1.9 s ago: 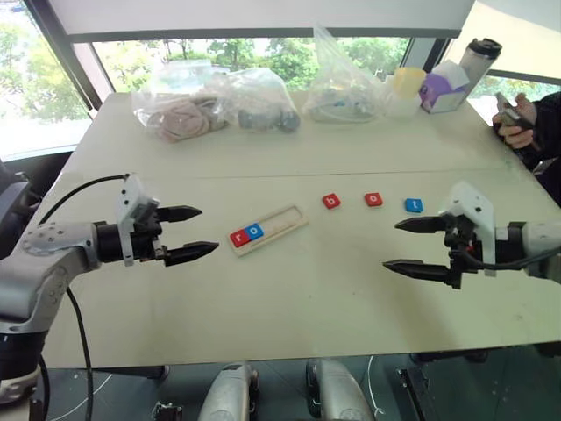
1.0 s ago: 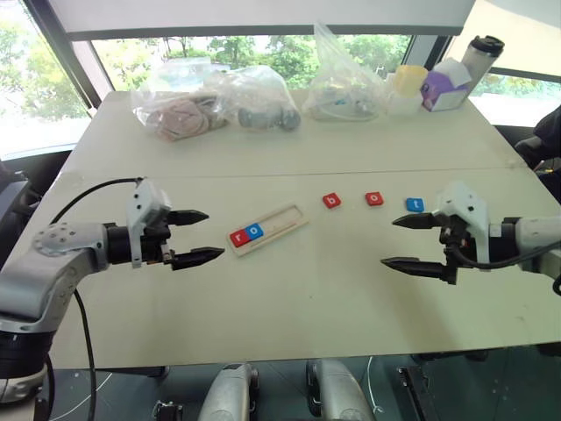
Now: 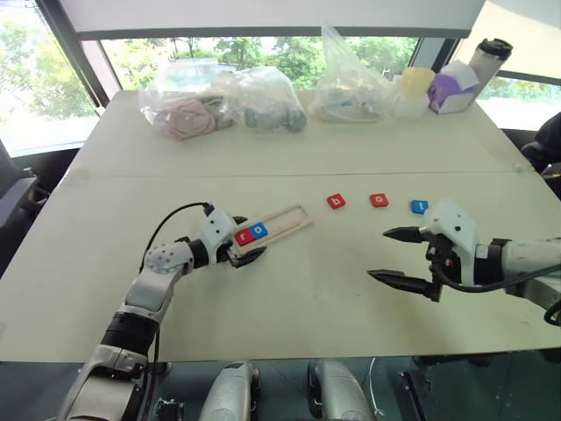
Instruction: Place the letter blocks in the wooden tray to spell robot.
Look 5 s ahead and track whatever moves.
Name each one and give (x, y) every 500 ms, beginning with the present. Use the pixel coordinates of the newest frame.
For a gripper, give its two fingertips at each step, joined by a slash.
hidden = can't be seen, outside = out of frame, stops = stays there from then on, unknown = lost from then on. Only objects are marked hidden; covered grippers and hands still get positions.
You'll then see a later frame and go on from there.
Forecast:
wooden tray: (273, 229) (272, 229) (288, 241) (304, 253) (316, 263) (314, 265) (312, 265) stops
red letter r block: (244, 237) (244, 236) (257, 244) (271, 253) (281, 260) (279, 262) (277, 263) stops
blue letter o block: (259, 231) (259, 231) (273, 241) (287, 251) (299, 260) (297, 261) (295, 261) stops
red letter b block: (336, 201) (335, 202) (338, 202) (341, 203) (344, 203) (341, 202) (338, 202) (335, 201) (334, 201) (360, 210) (399, 245)
left gripper: (248, 218)/(266, 247) (254, 224)/(266, 246) (270, 233)/(278, 257) (285, 243)/(290, 269) (297, 246)/(300, 282) (293, 229)/(295, 271) (251, 234)/(250, 280) (235, 230)/(238, 274) (232, 226)/(237, 270) (237, 226)/(241, 271) (253, 219)/(252, 267)
right gripper: (382, 234)/(367, 272) (380, 232)/(365, 269) (381, 231)/(364, 269) (382, 230)/(364, 269) (381, 228)/(364, 268) (373, 217)/(354, 254) (358, 192)/(330, 214) (351, 193)/(322, 204) (344, 196)/(325, 203) (366, 205)/(349, 211) (405, 240)/(387, 243)

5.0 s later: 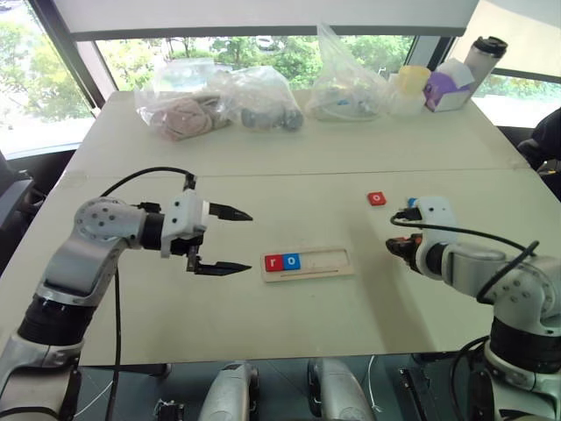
red letter b block: (399, 245) (390, 261) (399, 276) (405, 281) (405, 280) (401, 278) (401, 278) (400, 278) (377, 270) (317, 257) (312, 257)
left gripper: (253, 219)/(252, 267) (252, 227)/(250, 274) (252, 225)/(251, 273) (255, 225)/(254, 271) (256, 224)/(255, 271) (256, 224)/(255, 271) (253, 229)/(251, 277) (249, 236)/(246, 285) stops
right gripper: (405, 240)/(387, 243) (397, 257)/(378, 259) (408, 268)/(379, 270) (391, 236)/(368, 258) (394, 239)/(389, 271) (400, 251)/(411, 289) (396, 258)/(406, 295) (395, 267)/(401, 295) (374, 260)/(375, 280) (315, 246)/(316, 268) (310, 246)/(312, 267)

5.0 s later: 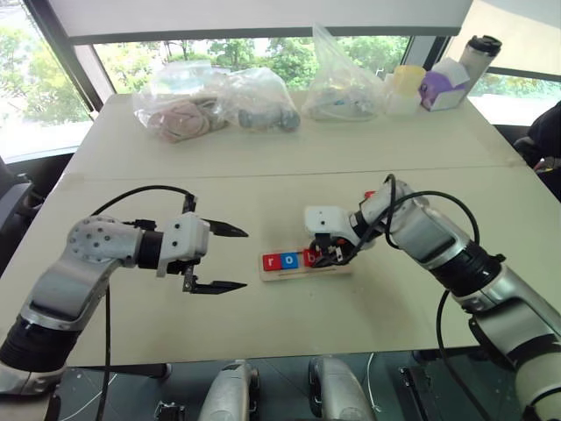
red letter b block: (312, 257) (309, 256) (308, 258) (307, 259) (307, 259) (306, 259) (302, 258) (300, 258) (302, 258) stops
red letter o block: (373, 197) hidden hidden hidden (374, 197) (374, 197) (369, 196) (368, 201) (377, 222) (386, 244) (392, 259)
right gripper: (310, 246)/(312, 267) (308, 246)/(309, 266) (305, 242)/(309, 276) (314, 209)/(314, 248) (363, 184)/(342, 205) (391, 188)/(361, 194) (383, 191)/(357, 196) (376, 196)/(358, 201) (385, 218)/(366, 223) (394, 239)/(374, 245) (405, 253)/(366, 257)

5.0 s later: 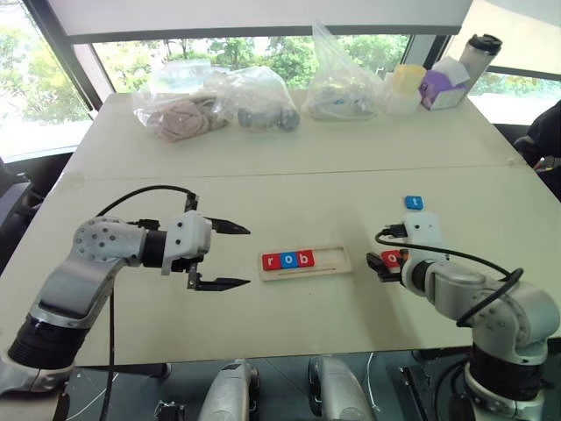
red letter o block: (392, 259) (397, 261) (395, 261) (397, 261) (385, 255) (349, 243) (338, 249) (327, 256) (329, 262) stops
right gripper: (405, 253)/(366, 257) (386, 236)/(368, 272) (391, 239)/(399, 281) (390, 244)/(399, 280) (383, 246)/(388, 265) (346, 232)/(350, 253) (336, 239)/(341, 259) (326, 245)/(331, 265) (322, 236)/(331, 271) (332, 224)/(340, 263) (357, 208)/(353, 241)

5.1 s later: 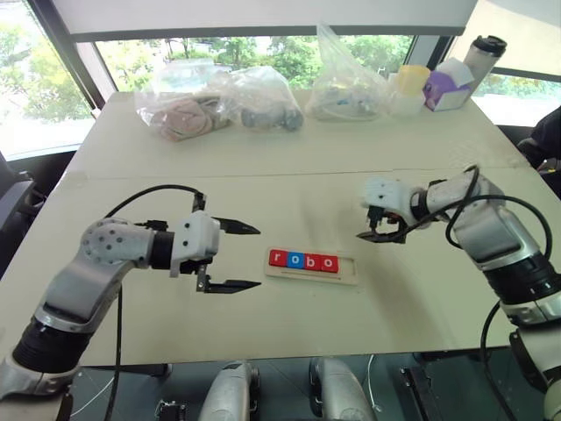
blue letter t block: hidden (418, 204) (415, 203) (410, 203) hidden (392, 264) (400, 270) stops
left gripper: (261, 232)/(261, 283) (261, 229)/(262, 280) (263, 230)/(263, 280) (265, 221)/(267, 271) (260, 219)/(263, 266) (259, 218)/(261, 265) stops
right gripper: (362, 204)/(356, 236) (421, 192)/(393, 205) (430, 196)/(400, 203) (421, 200)/(400, 205) (411, 223)/(394, 231) (399, 250)/(382, 266) (410, 240)/(391, 268) (410, 238)/(404, 275) (401, 246)/(416, 284) (395, 252)/(412, 290) (398, 263)/(405, 283)

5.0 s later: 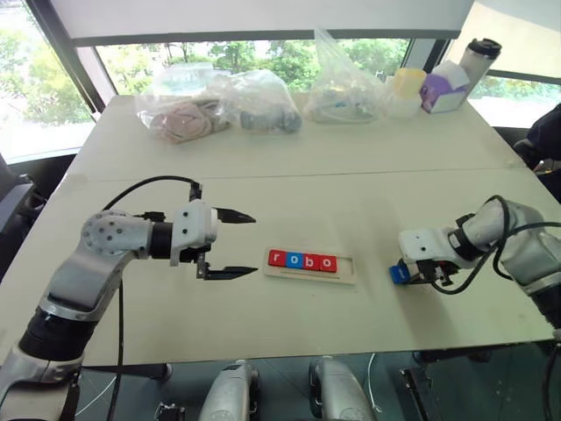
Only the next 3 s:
blue letter t block: (400, 274) (379, 267) (355, 263) (348, 264) (347, 254) stops
right gripper: (398, 263)/(405, 283) (379, 256)/(381, 276) (355, 253)/(356, 274) (350, 254)/(349, 275) (345, 246)/(348, 285) (355, 229)/(357, 265) (355, 222)/(353, 259)

